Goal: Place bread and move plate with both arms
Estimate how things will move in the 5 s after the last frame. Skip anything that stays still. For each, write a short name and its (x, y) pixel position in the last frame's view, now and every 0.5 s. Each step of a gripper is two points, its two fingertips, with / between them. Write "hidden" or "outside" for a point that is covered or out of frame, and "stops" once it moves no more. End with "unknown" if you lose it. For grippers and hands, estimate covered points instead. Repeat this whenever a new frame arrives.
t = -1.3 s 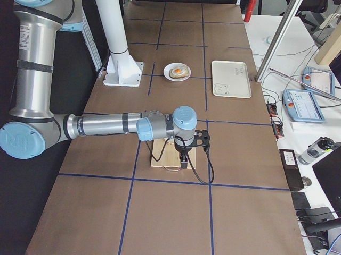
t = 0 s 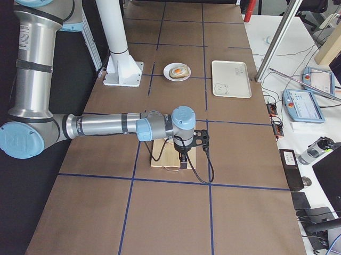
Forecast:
plain bread slice: hidden hidden hidden (178, 139) (178, 139) (178, 139) (178, 139) (178, 137) (178, 135) (180, 126) (186, 101)
robot's right gripper: (182, 149)/(183, 166) (181, 146)/(183, 163) (184, 136)/(183, 151) (180, 135)/(180, 144) (178, 135)/(178, 148) (178, 136)/(177, 148) (176, 138)/(176, 148) (176, 138)/(176, 146) (175, 140)/(175, 140) (175, 130)/(175, 131) (182, 106)/(182, 107)

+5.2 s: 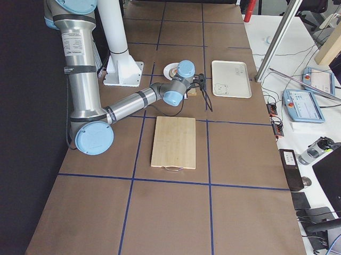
plain bread slice: (189, 91) (185, 80) (181, 68) (180, 66) (180, 67) (180, 68) (180, 68) (180, 68) hidden hidden hidden
robot's left gripper: outside outside outside outside outside outside outside outside outside (187, 12)/(187, 15) (185, 34)/(186, 37)
robot's right gripper: (184, 93)/(184, 94) (180, 69)/(180, 69) (178, 67)/(178, 67) (177, 70)/(177, 71) (177, 72)/(177, 73) (178, 72)/(178, 72) (179, 72)/(179, 72) (178, 68)/(179, 77) (178, 66)/(179, 77) (184, 82)/(183, 95) (189, 99)/(188, 113)

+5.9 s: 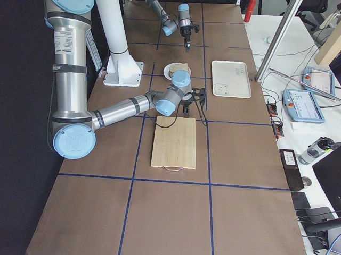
robot's left gripper: (187, 52)/(188, 50) (180, 58)/(181, 55) (177, 61)/(178, 59) (176, 63)/(177, 62) (175, 65)/(176, 63) (175, 66)/(176, 65) (175, 66)/(175, 65) (174, 65)/(175, 65) (174, 65)/(174, 64) (174, 63)/(174, 63) (175, 62)/(175, 62)

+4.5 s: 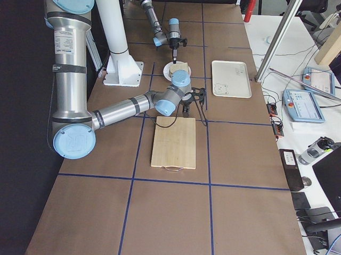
plain bread slice: (180, 67) (181, 66) (196, 61) (211, 58) (222, 64) (228, 67) (229, 69) stops
round white plate: (177, 71) (178, 69) (193, 65) (208, 62) (219, 67) (225, 71) (226, 72) stops
toast with fried egg: (179, 71) (180, 70) (195, 65) (210, 62) (221, 67) (227, 71) (228, 72) stops
robot's left gripper: (174, 63)/(174, 63) (175, 62)/(175, 62) (185, 56)/(185, 56) (204, 54)/(204, 54) (214, 60)/(215, 60) (217, 63)/(218, 63) (218, 66)/(219, 65) (218, 68)/(218, 67) (217, 69)/(218, 68) (215, 68)/(219, 66) (211, 62)/(215, 59)

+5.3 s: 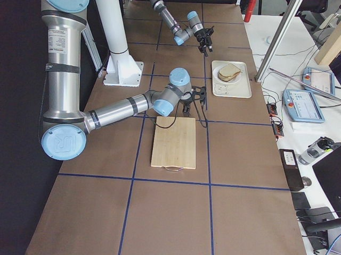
robot's left gripper: (207, 56)/(211, 51) (211, 37)/(214, 34) (216, 19)/(217, 19) (215, 7)/(215, 10) outside outside outside outside outside outside outside
robot's right gripper: (190, 101)/(189, 115) (195, 111)/(194, 126) (192, 124)/(193, 139) (188, 134)/(189, 151) (184, 149)/(186, 167) (180, 152)/(182, 170) (178, 149)/(180, 167) (176, 151)/(177, 169) stops

